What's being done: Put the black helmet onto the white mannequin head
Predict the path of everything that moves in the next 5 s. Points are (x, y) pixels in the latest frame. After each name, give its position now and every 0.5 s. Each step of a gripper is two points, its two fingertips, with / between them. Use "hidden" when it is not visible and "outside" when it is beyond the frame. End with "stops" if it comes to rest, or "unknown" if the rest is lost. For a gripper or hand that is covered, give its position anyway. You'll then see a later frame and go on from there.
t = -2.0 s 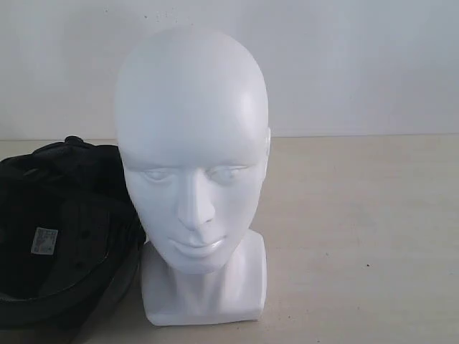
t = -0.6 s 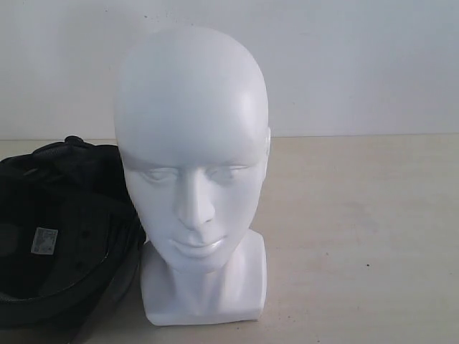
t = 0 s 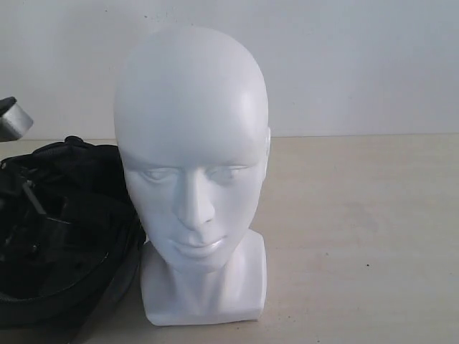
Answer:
left gripper: (75, 215)/(66, 233) (105, 232)/(94, 246) (131, 238)/(118, 252) (146, 241)/(133, 257) (136, 246)/(105, 272) (128, 249)/(92, 279) (123, 252)/(87, 282) (118, 256)/(83, 285) (115, 262)/(86, 285) (113, 263)/(88, 284) (111, 265)/(90, 283)

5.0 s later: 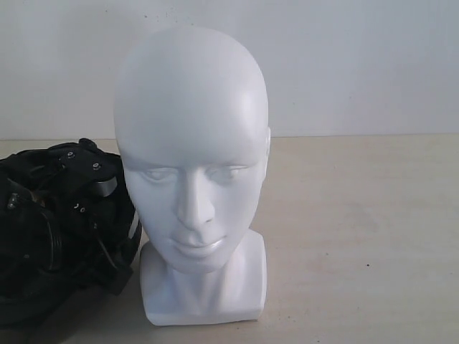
black helmet with tinted visor: (56, 235) (54, 231) (31, 228) (14, 196) (9, 135) (3, 81) (0, 32) (0, 0) (0, 0) hidden hidden
left gripper: (111, 265)/(90, 283) (98, 259)/(79, 275) (60, 244)/(41, 262) (25, 233)/(7, 251) outside outside outside outside outside outside outside

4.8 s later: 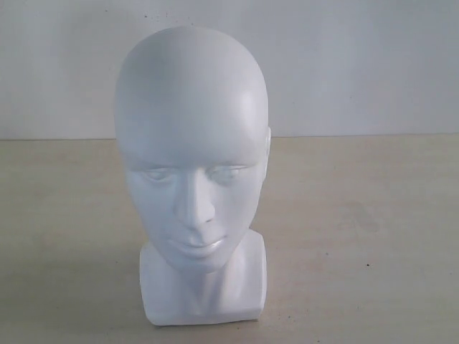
black helmet with tinted visor: hidden hidden hidden (136, 0) (177, 0) (192, 0) (186, 0) (197, 0) (213, 0) (217, 0) (213, 0)
left gripper: outside outside outside outside outside outside outside outside (104, 0)/(125, 0) (95, 0)/(117, 0) (80, 0)/(104, 0)

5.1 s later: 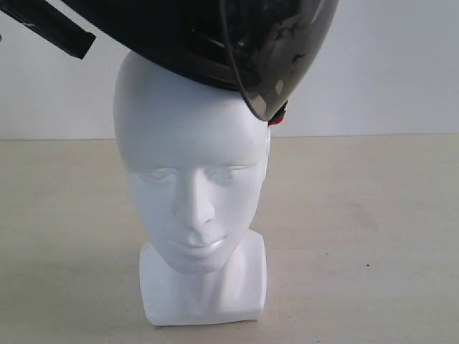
black helmet with tinted visor: (212, 0) (212, 0) (215, 0) (214, 4) (213, 10) (209, 16) (206, 21) (202, 26) (197, 33) (193, 39) (192, 51)
left gripper: (77, 0)/(102, 0) (77, 0)/(102, 0) (80, 0)/(106, 0) (79, 0)/(106, 0) (77, 0)/(106, 0) (76, 0)/(104, 2) (72, 0)/(99, 6) (68, 0)/(93, 11) (59, 0)/(84, 21) (57, 0)/(81, 32) (65, 0)/(85, 50)

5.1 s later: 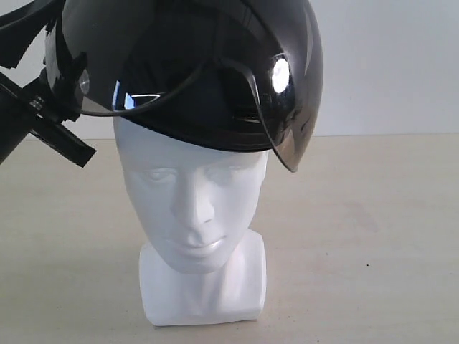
black helmet with tinted visor: (192, 54) (190, 57) (189, 60) (195, 79) (195, 99) (194, 100) (192, 102) stops
left gripper: (67, 0)/(86, 54) (65, 0)/(85, 56) (63, 2)/(85, 59) (76, 17)/(98, 75) (86, 36)/(103, 92) (91, 77)/(99, 131) (96, 118)/(96, 171) (100, 162)/(94, 210) (99, 217)/(97, 249) (99, 272)/(100, 289) (99, 291)/(102, 304)

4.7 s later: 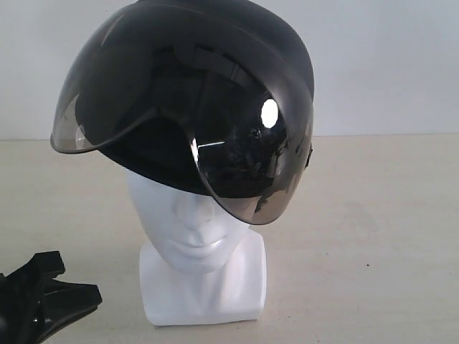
left gripper: (98, 289)/(101, 300) (100, 293)/(103, 306) (103, 291)/(106, 305) (107, 285)/(110, 299) (56, 208)/(58, 220) (1, 107)/(4, 113) (30, 69)/(31, 75) (58, 31)/(58, 37) (83, 3)/(82, 12) (95, 20)/(91, 34) (91, 24)/(88, 42)
right gripper: outside outside outside outside outside (394, 201)/(392, 217) (360, 186)/(359, 200) (326, 170)/(326, 183) (298, 154)/(299, 165) (295, 133)/(296, 144) (306, 107)/(305, 118)

